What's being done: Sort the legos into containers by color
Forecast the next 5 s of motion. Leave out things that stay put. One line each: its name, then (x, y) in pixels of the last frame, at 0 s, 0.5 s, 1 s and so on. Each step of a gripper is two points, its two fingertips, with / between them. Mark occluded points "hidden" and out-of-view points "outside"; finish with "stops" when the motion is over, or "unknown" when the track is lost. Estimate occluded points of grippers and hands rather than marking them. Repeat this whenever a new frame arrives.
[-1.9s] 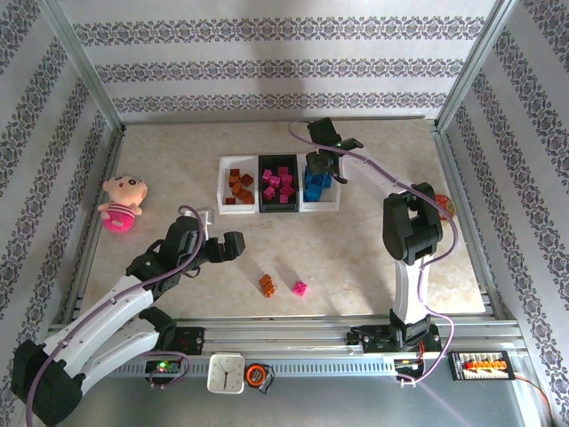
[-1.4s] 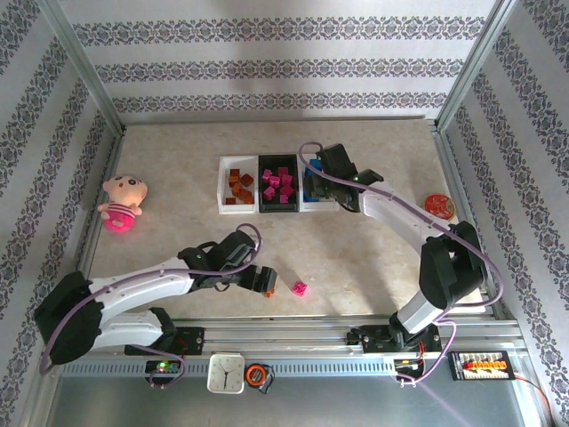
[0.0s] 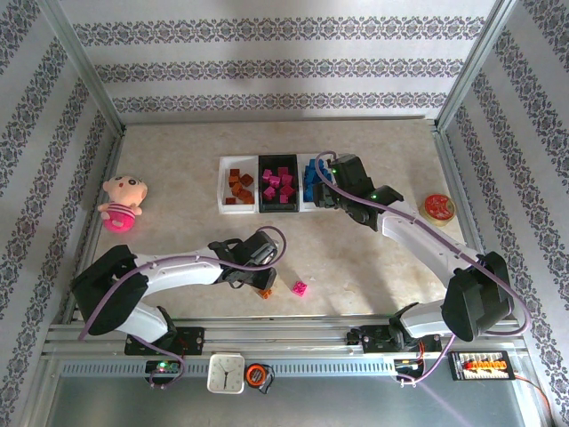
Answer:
orange lego brick: (265, 291) (265, 291) (265, 291) (265, 291) hidden hidden hidden hidden (241, 184) stops
robot's left gripper: (264, 276)/(270, 279) (243, 225)/(249, 226) (232, 181)/(243, 180) (232, 193)/(257, 193) (246, 272)/(269, 281) (260, 293)/(271, 298) (253, 259)/(258, 261) (233, 189)/(238, 189) (232, 170)/(247, 170) (213, 185)/(243, 182) (193, 220)/(223, 214)
robot's right gripper: (319, 191)/(341, 189) (322, 193)/(343, 191) (326, 202)/(348, 201) (327, 208)/(349, 207) (310, 233)/(330, 229) (310, 238)/(330, 234) (310, 238)/(330, 233) (311, 238)/(331, 234) (310, 246)/(330, 241) (292, 288)/(310, 276) (296, 293)/(303, 287)

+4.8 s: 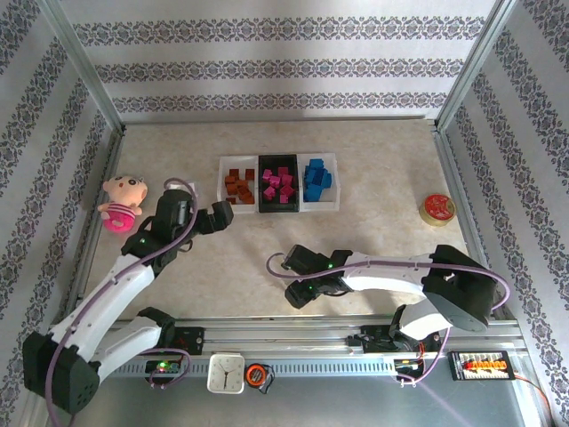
robot's left gripper: (198, 213)/(228, 208) (190, 230)/(219, 223) (189, 238)/(218, 230) (191, 238)/(219, 230) (186, 220)/(215, 212) (158, 202)/(190, 196) (165, 208)/(195, 207) (163, 203)/(194, 201) (166, 199)/(196, 198) stops
robot's right gripper: (293, 297)/(307, 286) (285, 266)/(291, 261) (276, 187)/(283, 185) (274, 182)/(295, 177) (305, 198)/(337, 192) (322, 197)/(355, 194) (330, 196)/(365, 195) (361, 189)/(396, 189) (374, 196)/(405, 199) (372, 192)/(402, 194) (372, 192)/(402, 194)

